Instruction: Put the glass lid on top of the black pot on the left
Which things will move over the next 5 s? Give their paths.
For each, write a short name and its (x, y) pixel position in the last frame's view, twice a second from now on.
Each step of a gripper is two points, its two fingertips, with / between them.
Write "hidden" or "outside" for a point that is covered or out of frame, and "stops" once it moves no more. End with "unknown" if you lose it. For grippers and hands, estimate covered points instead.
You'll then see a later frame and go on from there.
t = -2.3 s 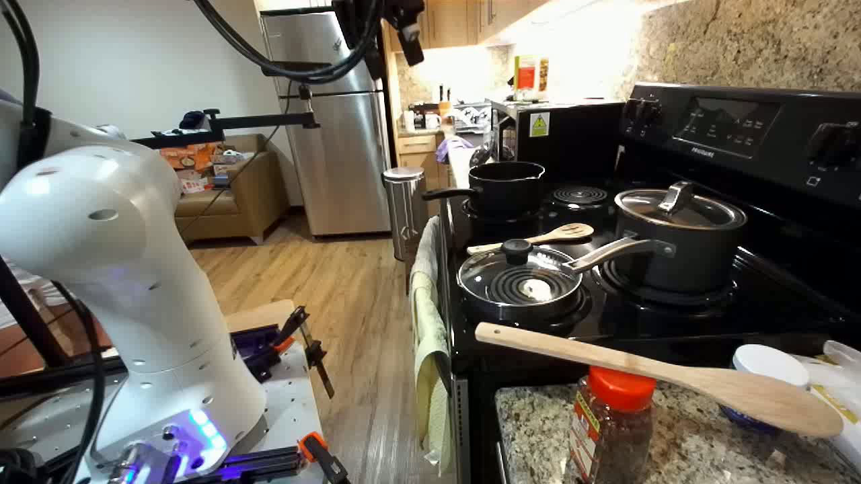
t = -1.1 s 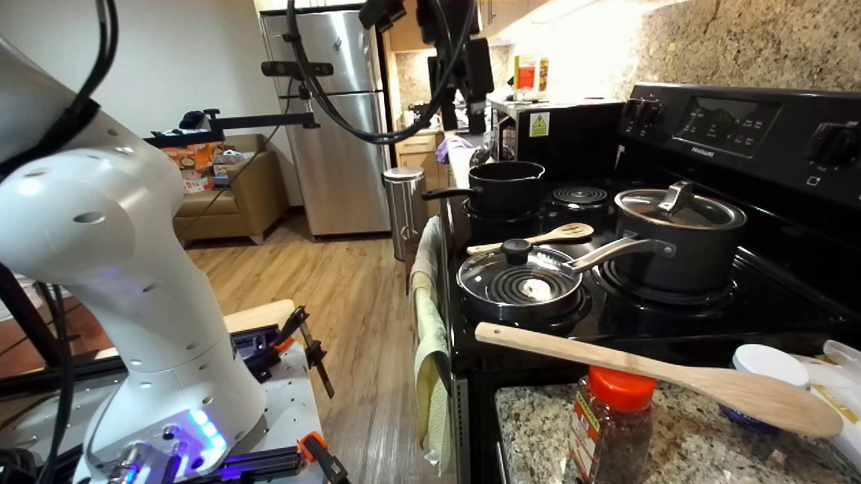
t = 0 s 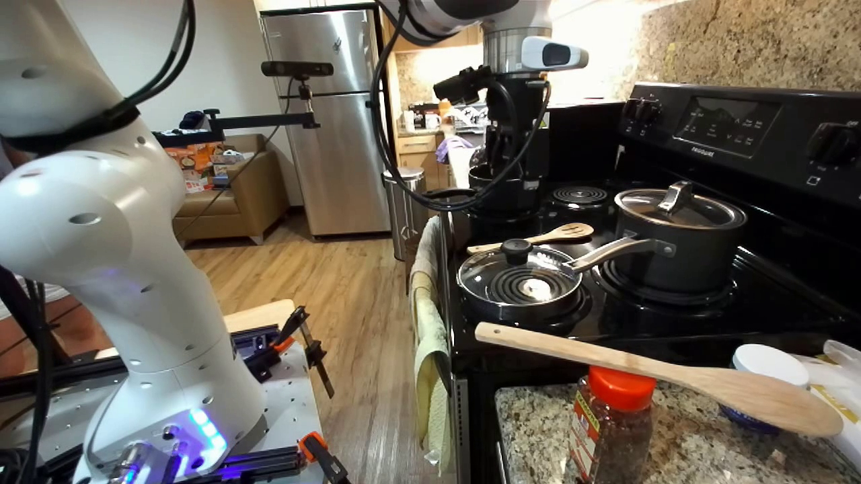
glass lid with black knob: (519, 277) (519, 277) (519, 277) (520, 277) (521, 275) (521, 274) (524, 274) (530, 274) (536, 274) (541, 275) (543, 276)
gripper: (525, 206)/(500, 194) (525, 213)/(504, 196) (520, 261)/(504, 236) (513, 264)/(496, 242) (514, 264)/(503, 252) (511, 268)/(503, 258) (510, 266)/(501, 258) (506, 261)/(497, 254) (514, 262)/(510, 260) (530, 266)/(521, 258) (537, 267)/(516, 250)

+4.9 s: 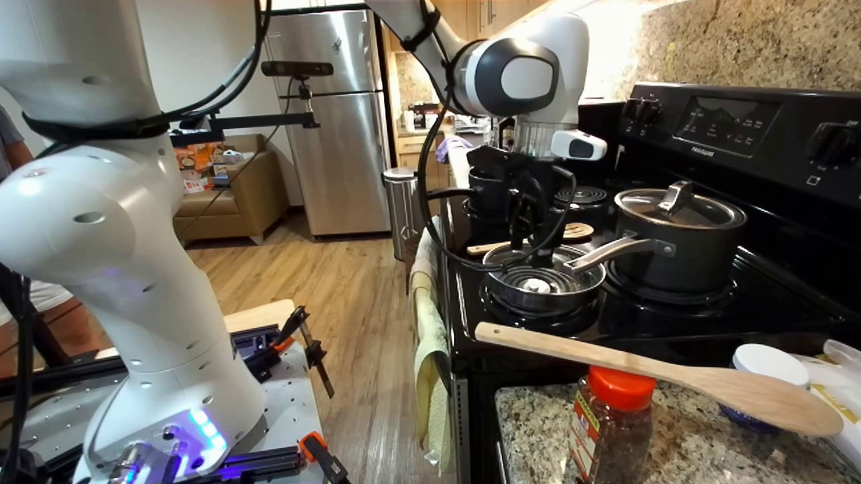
glass lid with black knob: (543, 276) (543, 276) (543, 276) (544, 276) (542, 273) (525, 253) (512, 223) (503, 197) (507, 171) (512, 134) (523, 140)
gripper: (537, 267)/(517, 251) (542, 258)/(516, 239) (554, 252)/(527, 234) (555, 264)/(536, 251) (554, 263)/(536, 251) (533, 240)/(516, 230) (513, 186)/(495, 183) (511, 183)/(493, 179) (519, 143)/(497, 148) (521, 116)/(498, 127) (533, 122)/(510, 132)

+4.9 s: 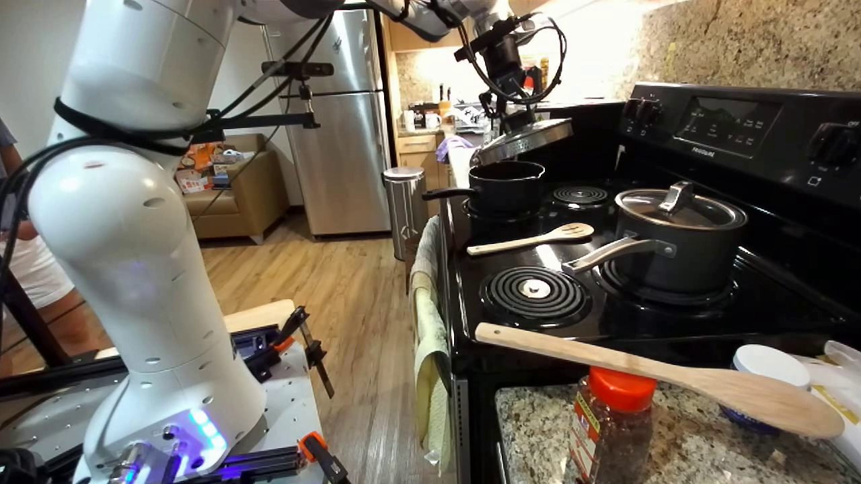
glass lid with black knob: (523, 140) (517, 143) (504, 149) (498, 156) (500, 158) (502, 158) (506, 158) stops
gripper: (533, 122)/(510, 132) (527, 125)/(505, 133) (510, 128)/(490, 132) (506, 143)/(486, 146) (509, 144)/(489, 147) (508, 142)/(488, 144) (513, 143)/(493, 146) (517, 145)/(497, 149) stops

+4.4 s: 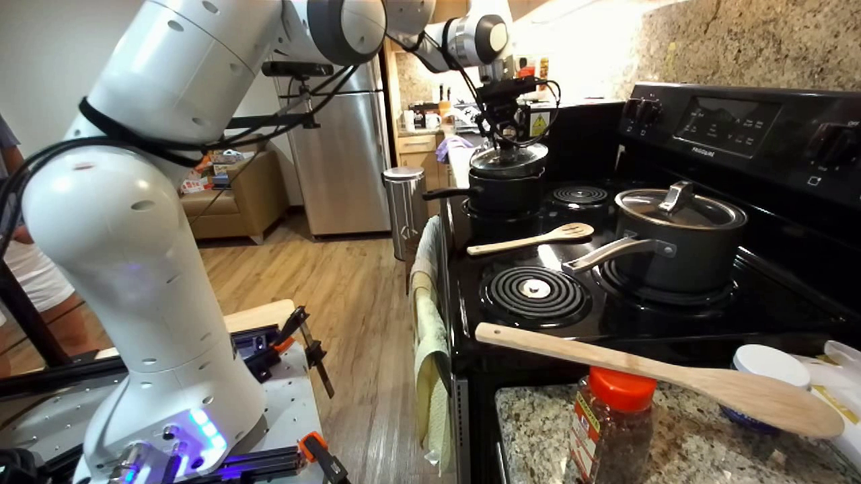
gripper: (517, 144)/(497, 149) (520, 145)/(500, 149) (520, 148)/(499, 150) (518, 149)/(497, 151) (514, 158)/(494, 159) (515, 158)/(489, 157) (508, 137)/(476, 137) (494, 110)/(461, 109) (474, 109)/(440, 104) (436, 103)/(406, 93) (361, 73)/(342, 70)

